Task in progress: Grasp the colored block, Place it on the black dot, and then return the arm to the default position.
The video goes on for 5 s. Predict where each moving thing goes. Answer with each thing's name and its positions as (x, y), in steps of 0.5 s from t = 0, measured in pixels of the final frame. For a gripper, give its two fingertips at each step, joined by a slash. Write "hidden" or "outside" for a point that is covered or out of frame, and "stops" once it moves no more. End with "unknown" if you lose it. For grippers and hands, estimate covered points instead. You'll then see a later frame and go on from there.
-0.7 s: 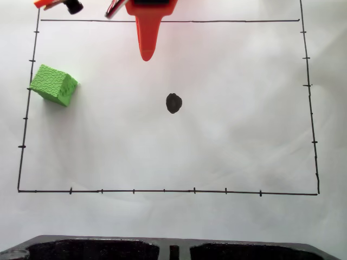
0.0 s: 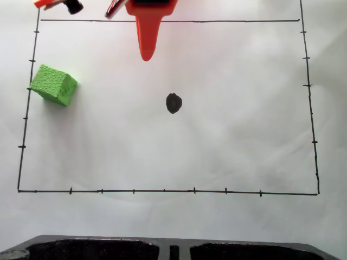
green textured block: (54, 85) (54, 85) (54, 85) (54, 85) (54, 85) (54, 85) (54, 85) (54, 84) (54, 83) (87, 87) (142, 94)
orange robot gripper: (146, 60)/(146, 57) (123, 50)/(125, 47) (101, 39)/(103, 37) (69, 42)/(73, 39) (41, 69)/(51, 50) (42, 95)/(60, 52) (45, 102)/(63, 58) (46, 100)/(62, 63) (47, 98)/(61, 68) (83, 103)/(92, 75) (141, 111)/(144, 83)

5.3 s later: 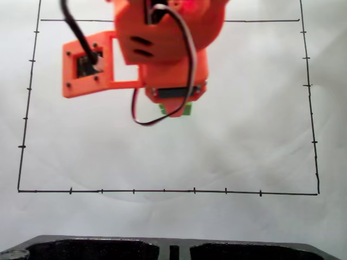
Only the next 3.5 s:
green textured block: (175, 98) (171, 95) stops
orange robot gripper: (176, 116)/(175, 88) (172, 119)/(171, 86) (170, 131)/(168, 86) (171, 135)/(163, 74) (179, 92)/(153, 41) (164, 51)/(142, 24) (143, 36)/(143, 34) (152, 56)/(152, 53)

